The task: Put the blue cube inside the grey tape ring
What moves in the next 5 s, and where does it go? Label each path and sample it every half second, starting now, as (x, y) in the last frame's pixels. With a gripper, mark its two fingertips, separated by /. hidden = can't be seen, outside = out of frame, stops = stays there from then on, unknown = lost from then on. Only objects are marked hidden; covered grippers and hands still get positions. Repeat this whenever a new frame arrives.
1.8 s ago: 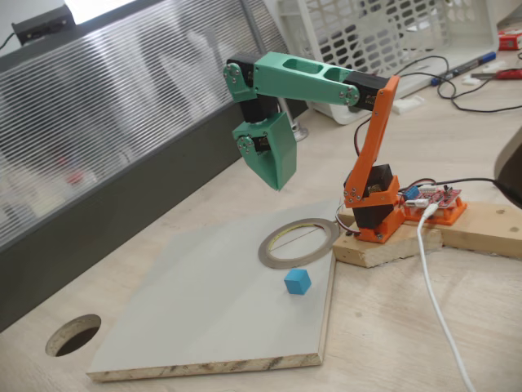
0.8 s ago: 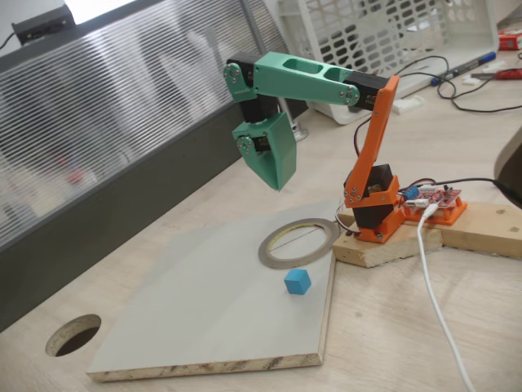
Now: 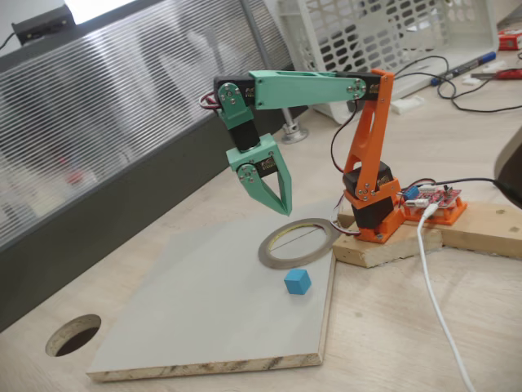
gripper: (296, 225)/(296, 225) (282, 272)/(282, 271) (294, 282)/(294, 281) (294, 281)/(294, 281) (301, 287)/(301, 286) (303, 287)/(302, 287) (303, 288)/(303, 287) (303, 287)/(302, 287) (328, 253)/(301, 219) (328, 246)/(294, 207) (328, 246)/(295, 206)

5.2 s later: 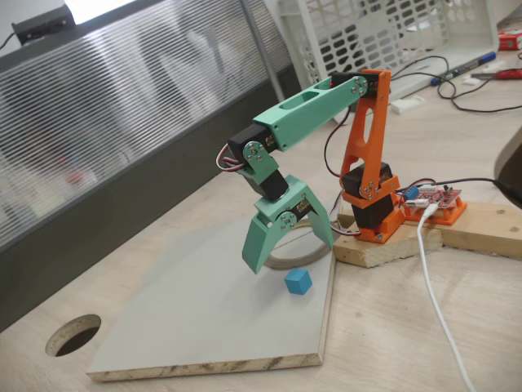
blue cube: (298, 282) (298, 282) (298, 282) (298, 282) (298, 282) (297, 282) (294, 281) (289, 278) (276, 260) (267, 243) (274, 223)
gripper: (328, 245)/(295, 206) (317, 268)/(288, 227) (324, 275)/(293, 232) (324, 275)/(293, 232) (325, 292)/(306, 264) (324, 295)/(310, 274) (310, 304)/(304, 294) (293, 294)/(289, 286) (285, 287)/(280, 279) (267, 260)/(271, 252) (278, 227)/(287, 220)

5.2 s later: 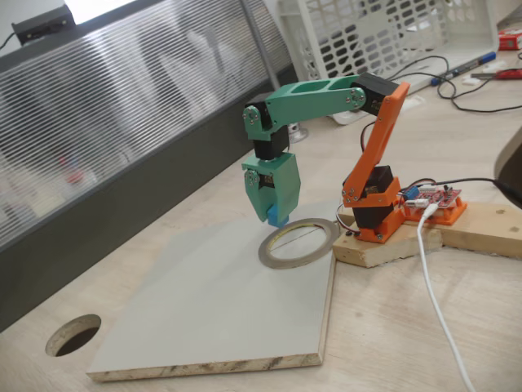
blue cube: (277, 216) (285, 221) (292, 227) (293, 226) (296, 228) stops
gripper: (279, 227)/(288, 220) (291, 235)/(300, 227) (294, 237)/(303, 229) (294, 237)/(303, 229) (292, 229)/(312, 211) (295, 218)/(337, 180) (293, 207)/(336, 169) (279, 185)/(323, 146) (282, 190)/(315, 162) (284, 193)/(284, 193) (283, 194)/(283, 194)

